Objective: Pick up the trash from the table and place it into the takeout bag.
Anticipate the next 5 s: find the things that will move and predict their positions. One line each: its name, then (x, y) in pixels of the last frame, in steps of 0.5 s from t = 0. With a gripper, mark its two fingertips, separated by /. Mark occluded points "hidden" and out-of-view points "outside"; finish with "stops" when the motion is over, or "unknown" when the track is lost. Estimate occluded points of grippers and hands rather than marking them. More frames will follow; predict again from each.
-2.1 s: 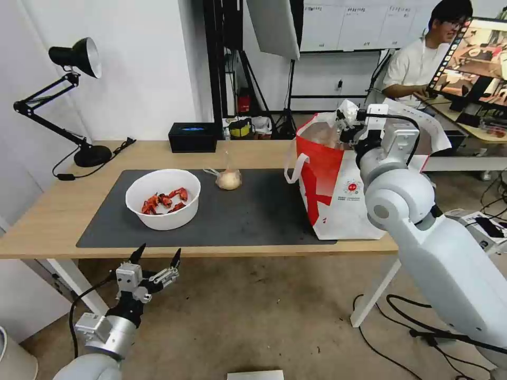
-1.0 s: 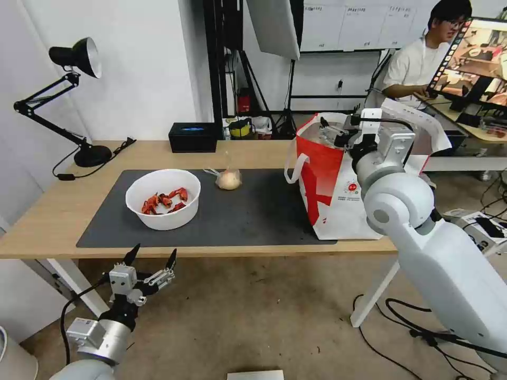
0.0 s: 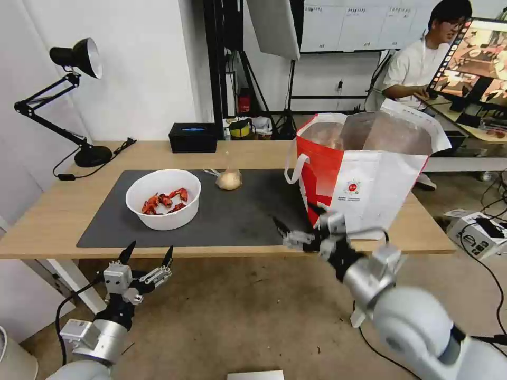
robot's left gripper: (134, 244)/(173, 248) (135, 249)/(173, 253) (138, 253)/(175, 257) (137, 256)/(175, 261) (137, 256)/(174, 261) (136, 255)/(174, 261) (128, 257)/(167, 262) (131, 255)/(168, 260) stops
robot's right gripper: (309, 203)/(275, 218) (323, 242)/(288, 252) (323, 258)/(288, 267) (323, 255)/(289, 263) (306, 236)/(272, 244) (269, 188)/(236, 198) (246, 159)/(216, 166) (236, 162)/(209, 167) (242, 169)/(216, 174) (241, 172)/(217, 178) (241, 173)/(216, 180)

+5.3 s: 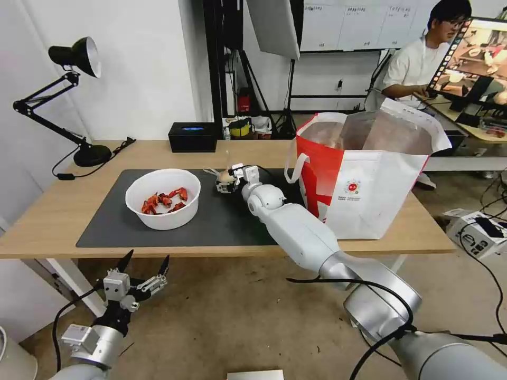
bun in clear plastic bag: (228, 179) (228, 179) (228, 179) (227, 178) (225, 177) (223, 176) (231, 177) (233, 171) (287, 108) (326, 92) (340, 105)
robot's right gripper: (242, 175)/(218, 182) (243, 179)/(219, 186) (243, 177)/(219, 184) (242, 176)/(219, 184) (233, 178)/(222, 182) (227, 179)/(225, 179) (236, 179)/(233, 180) (237, 172)/(235, 173) (287, 103)/(284, 104) (330, 100)/(327, 100) (342, 110)/(340, 110)

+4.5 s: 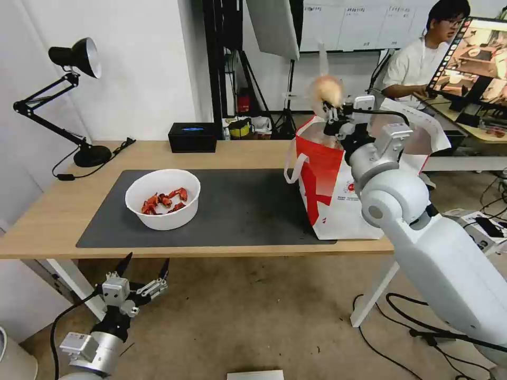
bun in clear plastic bag: (326, 92) (340, 105) (347, 113) (351, 116) hidden hidden hidden hidden hidden hidden hidden
robot's right gripper: (330, 100)/(327, 100) (342, 110)/(340, 110) (353, 119)/(338, 120) (368, 122)/(331, 123) (364, 121)/(325, 123) (329, 120)/(292, 127) (313, 167)/(278, 180) (342, 224)/(306, 231) (351, 254)/(315, 259) (347, 253)/(311, 258) (346, 255)/(310, 260)

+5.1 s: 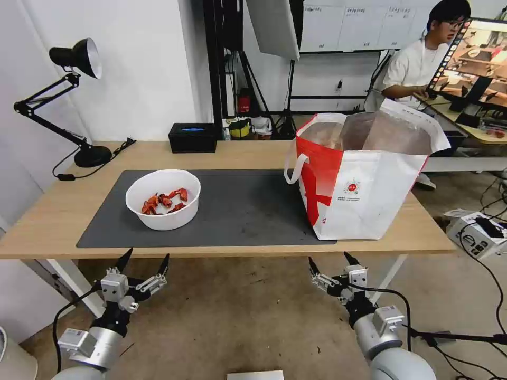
white bowl with crayfish shells: (163, 199) (163, 199) (163, 199) (163, 199) (163, 199) (163, 199) (163, 199) (163, 200) (174, 185) (207, 150) (250, 109)
robot's left gripper: (130, 250)/(168, 256) (105, 212)/(146, 214) (113, 194)/(147, 189) (100, 203)/(133, 196) (106, 206)/(137, 196) (110, 206)/(139, 194) (120, 207)/(145, 196) (132, 206)/(141, 202) (140, 188)/(140, 188) (176, 139)/(176, 139) (219, 103)/(219, 103)

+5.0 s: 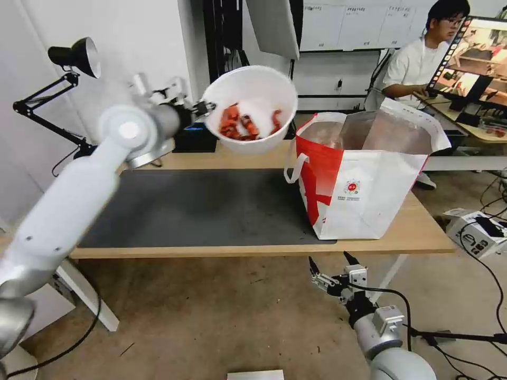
white bowl with crayfish shells: (250, 109) (310, 82) (338, 82) (334, 105) (343, 112) (347, 131) (341, 162) stops
robot's left gripper: (219, 103)/(219, 103) (269, 77)/(269, 77) (296, 78)/(296, 78) (294, 97)/(294, 97) (307, 98)/(307, 98) (316, 114)/(319, 114) (313, 120)/(337, 119) (269, 119)/(303, 116) (197, 154)/(228, 153) (142, 178)/(177, 177) (101, 218)/(140, 215)

